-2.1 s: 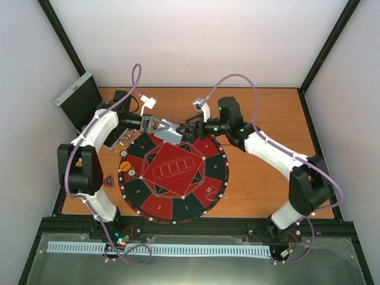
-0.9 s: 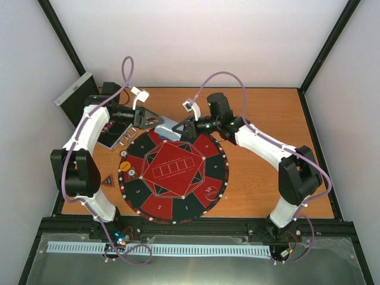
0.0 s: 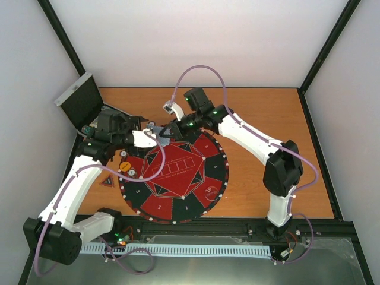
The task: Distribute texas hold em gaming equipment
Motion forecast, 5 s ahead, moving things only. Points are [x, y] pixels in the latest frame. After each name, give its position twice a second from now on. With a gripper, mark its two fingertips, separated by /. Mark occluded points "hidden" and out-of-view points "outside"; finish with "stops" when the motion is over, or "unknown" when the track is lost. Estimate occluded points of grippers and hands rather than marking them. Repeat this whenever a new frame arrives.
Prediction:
deck of blue-backed cards: [159, 136] [157, 136] [156, 137] [156, 137] [155, 137] [155, 137] [154, 137] [151, 138] [141, 140] [130, 143] [120, 147]
blue-backed playing card: [159, 136] [157, 136] [156, 137] [156, 137] [158, 136] [161, 137] [164, 139] [170, 139] [180, 132] [178, 135] [167, 145]
robot's left gripper: [153, 119]/[156, 144] [154, 122]/[157, 143] [154, 125]/[156, 142] [154, 127]/[157, 143] [152, 128]/[156, 143] [152, 128]/[156, 142] [151, 128]/[155, 143] [151, 130]/[155, 145] [144, 137]/[152, 149] [120, 139]/[133, 147] [112, 146]/[125, 152]
robot's right gripper: [160, 136]/[161, 135] [156, 136]/[157, 135] [156, 136]/[157, 135] [155, 137]/[158, 135] [156, 140]/[163, 134] [160, 138]/[168, 133] [165, 137]/[166, 136] [173, 134]/[173, 134] [188, 120]/[188, 120] [172, 138]/[172, 137] [166, 142]/[166, 142]

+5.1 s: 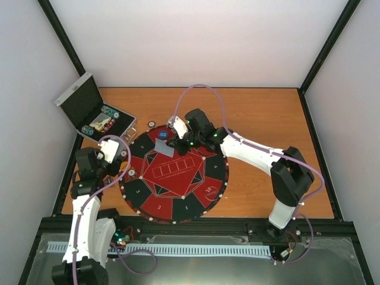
deck of blue-backed cards: [117, 148] [117, 149] [117, 149] [117, 149] [117, 149] [117, 149] [117, 149] [117, 149] [117, 149] [121, 149] [125, 149]
blue-backed playing card: [164, 148] [165, 150] [162, 159] [156, 166] [151, 163] [152, 164] [150, 175] [140, 195] [137, 198] [136, 202] [136, 205]
robot's right gripper: [167, 144]/[167, 144] [167, 145]/[167, 145] [161, 160]/[161, 160] [158, 163]/[158, 163] [153, 160]/[153, 160] [154, 159]/[154, 159] [155, 172]/[155, 172] [141, 192]/[141, 192] [137, 194]/[137, 194] [136, 204]/[138, 199] [148, 183]/[153, 169]

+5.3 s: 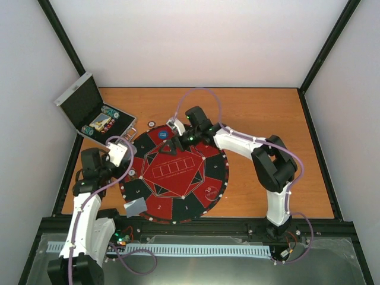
deck of blue-backed cards: [127, 150] [135, 152] stops
blue-backed playing card: hidden hidden hidden [141, 150] [143, 151] [145, 148] [158, 137] [176, 123] [206, 132] [195, 132] [195, 133]
robot's left gripper: [126, 153]/[136, 160] [138, 157]/[145, 165] [136, 153]/[143, 162] stops
robot's right gripper: [158, 153]/[168, 145] [141, 152]/[151, 147] [140, 154]/[149, 149] [143, 152]/[148, 149] [147, 150]/[147, 150] [148, 149]/[148, 149] [151, 143]/[151, 143] [181, 121]/[181, 121] [209, 131]/[209, 131] [200, 131]/[200, 131] [200, 129]/[210, 128]

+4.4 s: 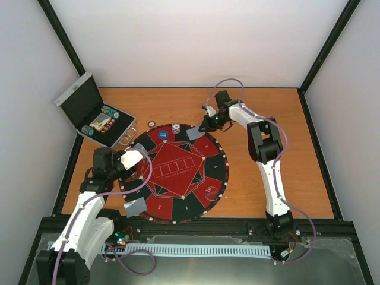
deck of blue-backed cards: [138, 152] [138, 152] [138, 152] [138, 151] [138, 151] [138, 151] [138, 151] [138, 151] [137, 151] [133, 149] [130, 148]
blue-backed playing card: hidden hidden hidden hidden hidden [141, 150] [144, 148] [150, 140] [161, 137] [165, 165] [147, 185]
robot's left gripper: [134, 152]/[142, 161] [134, 152]/[142, 161] [136, 152]/[143, 162] [136, 151]/[143, 161] [136, 152]/[144, 161] [136, 153]/[144, 162] [136, 152]/[143, 162] [136, 152]/[143, 161] [134, 152]/[143, 161] [129, 150]/[139, 157] [126, 149]/[136, 156]
robot's right gripper: [199, 131]/[199, 131] [198, 130]/[207, 129] [170, 127]/[181, 120] [143, 149]/[151, 143] [140, 152]/[147, 146] [144, 151]/[148, 146] [147, 147]/[147, 147] [149, 143]/[149, 143] [172, 127]/[172, 127] [163, 169]/[164, 169] [150, 184]/[150, 184]

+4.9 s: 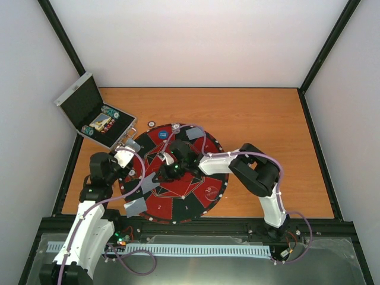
deck of blue-backed cards: [131, 148] [128, 147] [129, 147] [129, 147] [129, 147] [129, 147] [130, 147] [132, 148] [142, 153] [146, 155] [147, 155]
blue-backed playing card: [149, 183] [140, 192] [135, 201] [137, 203] stops
robot's left gripper: [127, 149]/[137, 156] [124, 149]/[135, 156] [125, 149]/[135, 156] [125, 149]/[135, 156] [125, 149]/[135, 156] [125, 149]/[135, 156] [125, 148]/[136, 156] [127, 149]/[137, 156] [141, 153]/[147, 163] [145, 151]/[150, 162] [145, 149]/[151, 160]
robot's right gripper: [152, 182]/[153, 182] [143, 190]/[144, 190] [138, 199]/[138, 199] [138, 199]/[144, 200] [136, 194]/[149, 196] [132, 197]/[147, 199] [132, 197]/[149, 198] [141, 178]/[158, 176] [172, 136]/[187, 132] [154, 144]/[163, 139] [148, 152]/[155, 146]

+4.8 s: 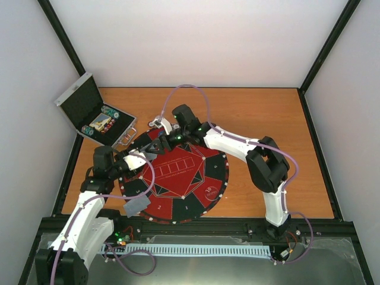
blue-backed playing card: [147, 154] [149, 152] [150, 151] [153, 147] [165, 134] [199, 117] [196, 126] [197, 132] [197, 131] [197, 131] hidden
robot's right gripper: [146, 151]/[154, 145] [151, 152]/[157, 146] [154, 149]/[155, 148] [156, 146]/[156, 146] [168, 131]/[168, 131] [203, 117]/[203, 117] [199, 124]/[199, 124] [201, 129]/[203, 129] [206, 121]/[216, 120] [161, 134]/[168, 126] [149, 151]/[155, 144]

